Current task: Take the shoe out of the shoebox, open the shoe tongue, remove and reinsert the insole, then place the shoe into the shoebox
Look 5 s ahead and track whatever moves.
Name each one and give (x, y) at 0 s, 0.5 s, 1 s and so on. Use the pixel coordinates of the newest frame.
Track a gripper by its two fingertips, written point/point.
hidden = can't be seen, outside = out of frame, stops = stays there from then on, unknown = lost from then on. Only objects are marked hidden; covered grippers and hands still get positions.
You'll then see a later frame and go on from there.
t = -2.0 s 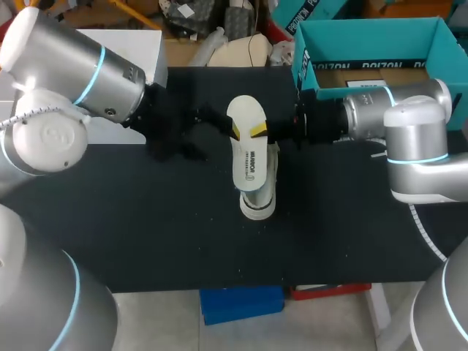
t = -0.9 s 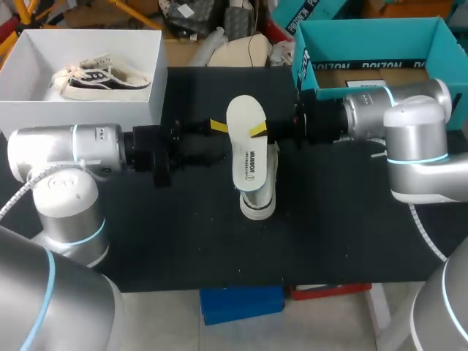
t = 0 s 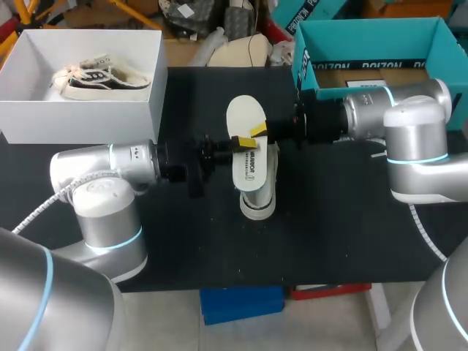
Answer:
white insole: (248, 143) (249, 147) (245, 159) (234, 172) (230, 176) (231, 184) (235, 190) (244, 191) (252, 186) (255, 183) (255, 184)
robot's left gripper: (256, 146)/(255, 153) (256, 146)/(256, 147) (254, 163)/(253, 165) (237, 179)/(236, 180) (236, 183)/(234, 185) (236, 194)/(234, 195) (239, 201)/(237, 202) (248, 199)/(245, 200) (260, 189)/(257, 191) (262, 183)/(256, 188) (267, 181)/(252, 195)
robot's right gripper: (249, 135)/(249, 136) (250, 133)/(250, 134) (268, 132)/(272, 148) (295, 149)/(303, 171) (300, 155)/(312, 176) (319, 174)/(344, 195) (334, 181)/(360, 201) stops

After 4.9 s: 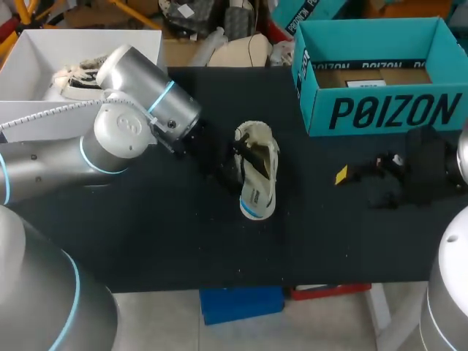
white insole: (255, 184) (256, 181) (257, 179) (257, 176) stops
robot's left gripper: (269, 179)/(253, 195) (258, 193)/(248, 201) (252, 192)/(250, 193) (255, 182)/(254, 184) (256, 189)/(254, 190) (273, 174)/(252, 185) (269, 175)/(248, 180) (258, 188)/(258, 188) (261, 197)/(261, 197) (269, 167)/(269, 167) (255, 111)/(255, 111)

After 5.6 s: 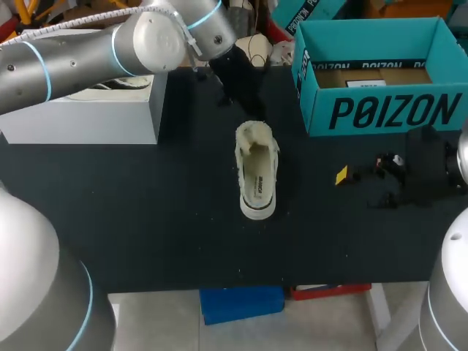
robot's left gripper: (265, 122)/(265, 122) (263, 145)/(263, 145) (277, 126)/(277, 126) (246, 137)/(246, 137) (254, 150)/(254, 150) (241, 128)/(239, 130) (235, 119)/(213, 138) (228, 108)/(210, 136) (197, 113)/(190, 141) (182, 114)/(177, 144) (182, 115)/(177, 144)
robot's right gripper: (338, 181)/(364, 201) (338, 181)/(364, 201) (338, 181)/(364, 201) (338, 181)/(364, 201) (338, 181)/(364, 201) (338, 181)/(364, 201) (338, 181)/(364, 201) (338, 181)/(364, 201) (338, 181)/(364, 201) (342, 177)/(370, 196) (322, 148)/(359, 155)

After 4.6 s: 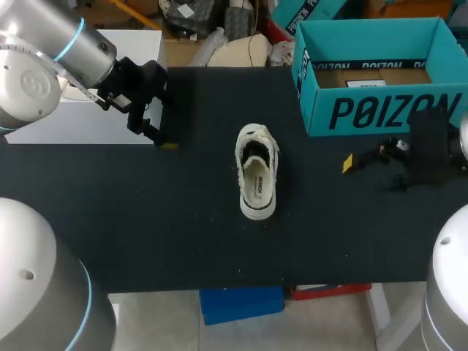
white insole: (257, 175) (257, 175) (257, 175) (257, 175) (257, 175) (257, 175) (257, 175) (257, 175) (260, 159) (282, 110) (290, 102)
black and white canvas shoe: (257, 171) (257, 171) (257, 171) (257, 171) (257, 171) (257, 171) (257, 171) (257, 171) (260, 156) (281, 105) (288, 97)
robot's right gripper: (345, 170)/(375, 187) (314, 143)/(351, 149) (294, 127)/(333, 130) (278, 131)/(316, 130) (264, 142)/(298, 141) (269, 154)/(286, 153) (266, 163)/(281, 162) (268, 173)/(275, 173) (277, 154)/(277, 153) (296, 98)/(297, 97) (296, 86)/(297, 85)

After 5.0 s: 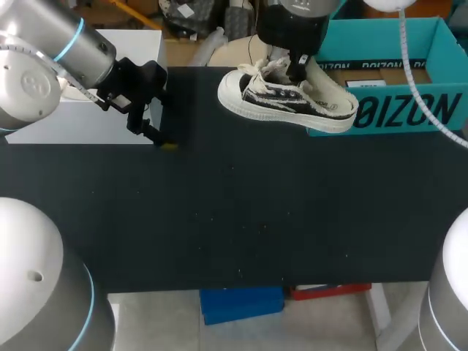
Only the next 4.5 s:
black and white canvas shoe: (288, 97) (330, 80) (367, 64) (384, 52) (386, 56) (378, 73) (372, 88) (370, 95) stops
robot's right gripper: (296, 86)/(297, 85) (333, 79)/(333, 78) (374, 51)/(374, 50) (393, 38)/(393, 38) (388, 49)/(388, 49) (379, 71)/(379, 71) (373, 90)/(373, 89) (371, 96)/(372, 88) (379, 76)/(383, 57) (366, 55)/(380, 38)

